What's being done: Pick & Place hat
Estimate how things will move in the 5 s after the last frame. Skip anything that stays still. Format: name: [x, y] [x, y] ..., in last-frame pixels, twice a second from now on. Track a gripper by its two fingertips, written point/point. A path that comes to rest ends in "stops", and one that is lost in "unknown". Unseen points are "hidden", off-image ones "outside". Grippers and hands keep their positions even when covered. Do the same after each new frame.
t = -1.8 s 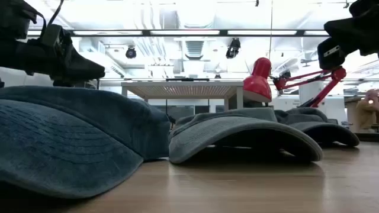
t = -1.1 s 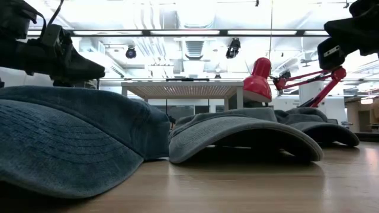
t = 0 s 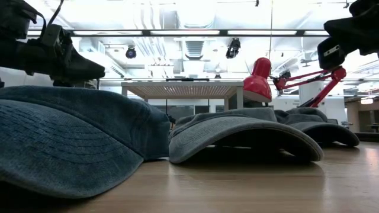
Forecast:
dark gray cap: [313, 127] [313, 127] [313, 127] [313, 127] [313, 127] [313, 127] [313, 127] [313, 127] [316, 131] [322, 131] [321, 114]
robot's right gripper: [326, 25]/[326, 25] [326, 19]/[326, 19] [308, 27]/[308, 27] [309, 44]/[309, 44] [324, 73]/[324, 73] [312, 78]/[321, 82] [299, 80]/[323, 89] [290, 106]/[318, 109] [297, 136]/[325, 132] [311, 143]/[323, 140] [310, 123]/[310, 123]

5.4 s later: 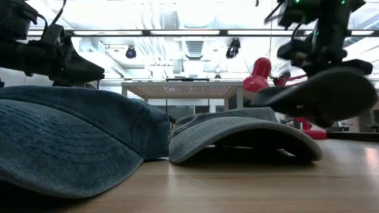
dark gray cap: [320, 96] [286, 37] [244, 19] [221, 34] [216, 54] [214, 68] [214, 72] [216, 73] [217, 73] [215, 73] [213, 75]
robot's right gripper: [314, 100]/[314, 100] [276, 39]/[276, 40] [230, 17]/[230, 17] [230, 37]/[230, 37] [222, 55]/[222, 55] [220, 69]/[221, 69] [222, 71]/[222, 72] [223, 73]/[223, 73] [220, 73]/[226, 73] [216, 70]/[225, 71] [217, 68]/[224, 69]

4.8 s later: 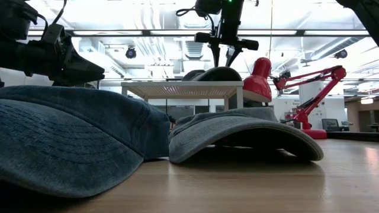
robot's right gripper: [217, 70]/[225, 71] [208, 58]/[214, 60] [179, 58]/[181, 59] [189, 69]/[190, 70] [199, 74]/[200, 75] [201, 72]/[202, 72] [204, 62]/[205, 62] [218, 40]/[219, 41] [221, 23]/[222, 24] [268, 36]/[269, 37] [351, 40]/[353, 40]

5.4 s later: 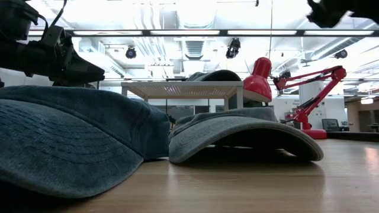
gray cap: hidden hidden hidden hidden hidden hidden [378, 128] [370, 99] [339, 36] [288, 12] [244, 13]
robot's right gripper: outside outside outside outside outside outside outside outside [372, 1]/[373, 2] outside [246, 0]/[246, 1]

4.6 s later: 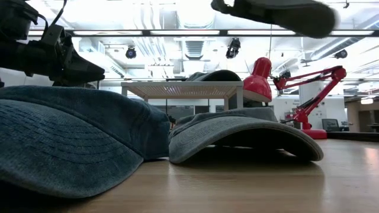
gray cap: [277, 11] [236, 13] [209, 26] [207, 41] [211, 53] [217, 59] [217, 65] [216, 67] stops
robot's right gripper: outside [242, 5]/[242, 5] [213, 19]/[213, 19] [214, 39]/[214, 39] [216, 47]/[216, 47] [220, 54]/[220, 54] [222, 59]/[222, 59] [219, 58]/[223, 60] [220, 49]/[227, 52] outside outside

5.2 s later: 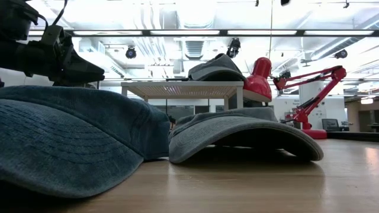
light gray cap: [244, 135] [244, 135] [244, 135] [244, 135] [244, 135] [251, 135] [267, 137] [277, 126] [270, 79] [262, 31] [258, 2]
robot's right gripper: outside/[285, 4] [272, 24]/[287, 37] [252, 46]/[279, 56] [251, 91]/[280, 93] [234, 112]/[266, 118] [247, 131]/[280, 135] [276, 145]/[285, 146] [293, 139]/[293, 139] [293, 77]/[293, 77] [276, 24]/[276, 24] outside

